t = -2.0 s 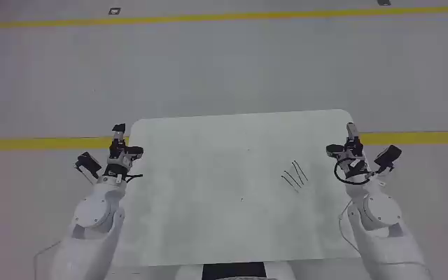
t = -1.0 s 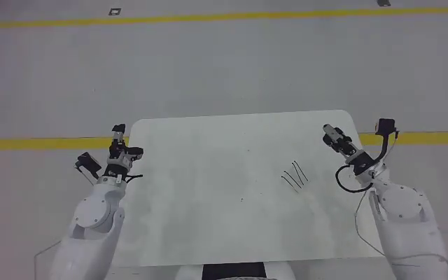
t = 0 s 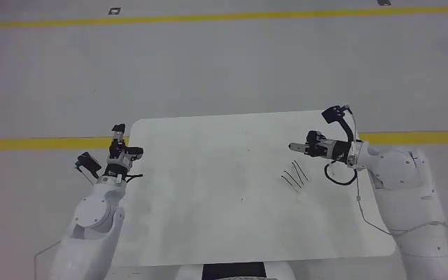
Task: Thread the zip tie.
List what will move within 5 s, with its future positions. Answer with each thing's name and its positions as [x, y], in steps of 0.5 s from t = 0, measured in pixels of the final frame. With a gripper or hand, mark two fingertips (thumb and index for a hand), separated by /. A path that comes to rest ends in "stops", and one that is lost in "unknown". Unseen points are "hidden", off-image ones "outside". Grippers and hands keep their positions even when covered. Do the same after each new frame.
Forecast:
right gripper: [290, 146]/[308, 136] [285, 160]/[307, 139] [283, 172]/[303, 148] [283, 180]/[300, 158] [283, 188]/[298, 166] [284, 188]/[299, 168] [289, 184]/[299, 169] [294, 180]/[297, 171] [293, 178]/[294, 171] [290, 175]/[290, 170] [289, 172]/[288, 169]

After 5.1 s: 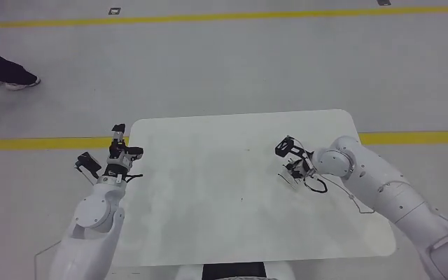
black zip tie: [290, 174] [291, 167] [289, 163] [285, 161] [274, 153] [273, 148] [270, 142] [268, 143] [266, 141] [265, 141] [263, 145]
left gripper: [120, 125]/[142, 150] [120, 125]/[142, 150] [120, 125]/[142, 150] [131, 126]/[151, 149] [181, 127]/[186, 142] [200, 129]/[197, 140] [246, 141]/[225, 134] [265, 166]/[242, 141] [272, 175]/[248, 143] [268, 174]/[245, 141] [265, 172]/[242, 141]
right gripper: [288, 171]/[288, 169] [290, 163]/[290, 161] [288, 161]/[288, 158] [284, 159]/[285, 157] [274, 151]/[275, 152] [273, 147]/[274, 148] [271, 141]/[271, 143] [268, 141]/[268, 143] [267, 140]/[267, 142] [265, 141]/[265, 143] [264, 144]/[264, 146]

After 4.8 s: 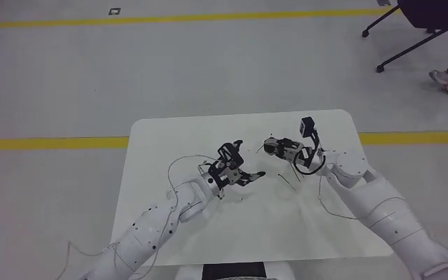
black zip tie: [264, 143] [262, 146] [262, 148] [261, 149] [258, 151] [253, 153] [247, 154] [249, 155] [249, 166] [252, 169] [253, 177]
left gripper: [265, 173]/[242, 141] [265, 171]/[242, 140] [262, 165]/[246, 144] [259, 160]/[250, 148] [256, 157]/[252, 150] [253, 155]/[250, 151] [249, 153]/[246, 151] [248, 157]/[244, 154] [248, 167]/[246, 163] [251, 170]/[249, 168] [251, 179]/[249, 178]
right gripper: [265, 143]/[265, 145] [262, 146]/[262, 148] [262, 147]/[262, 149] [261, 148]/[261, 150] [259, 150]/[259, 152] [259, 149]/[260, 154] [262, 146]/[263, 156] [272, 149]/[277, 160] [272, 157]/[282, 158] [275, 171]/[275, 177] [272, 174]/[271, 180]

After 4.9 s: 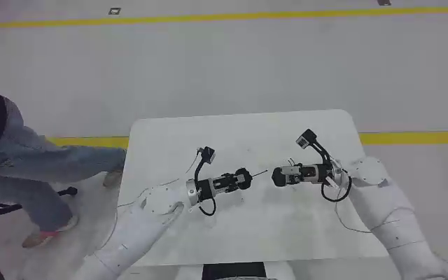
black zip tie: [253, 176] [253, 184] stops
left gripper: [251, 177]/[249, 176] [249, 185]/[248, 185] [249, 185]/[248, 185] [249, 185]/[248, 185] [249, 185]/[248, 185] [249, 185]/[248, 185] [249, 185]/[248, 185] [249, 185]/[248, 185] [249, 185]/[248, 185] [251, 183]/[248, 189] [253, 180]/[249, 192]
right gripper: [274, 173]/[273, 179] [266, 177]/[265, 183] [267, 173]/[259, 184] [264, 174]/[259, 184] [263, 177]/[262, 183] [264, 178]/[263, 182] stops

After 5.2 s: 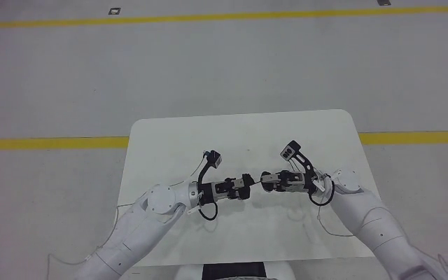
right gripper: [261, 179]/[262, 182] [260, 177]/[261, 180] [258, 179]/[259, 181] [256, 180]/[257, 183] [256, 181]/[257, 183] [257, 182]/[257, 185] [256, 183]/[257, 185] [256, 182]/[256, 184] [255, 182]/[256, 185] [255, 183]/[256, 185] [271, 165]/[263, 180]
hand on the left: outside outside outside outside outside outside outside outside outside [242, 66]/[247, 68] [25, 84]/[30, 83]

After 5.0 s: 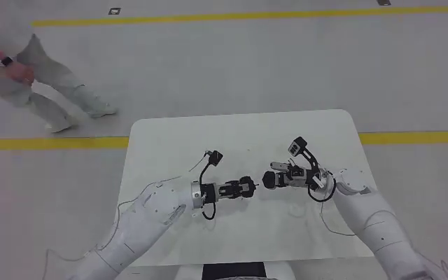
left gripper: [255, 185]/[253, 185] [255, 188]/[254, 187] [254, 183]/[252, 182] [252, 179]/[250, 177] stops
right gripper: [271, 165]/[263, 180] [275, 159]/[266, 176] [276, 161]/[280, 167] [278, 164]/[293, 157] [281, 177]/[300, 159] [280, 182]/[299, 163] [279, 180]/[296, 163] [281, 178]/[295, 164] [284, 176]/[293, 165] [286, 174]/[293, 164] [288, 174]/[293, 167]

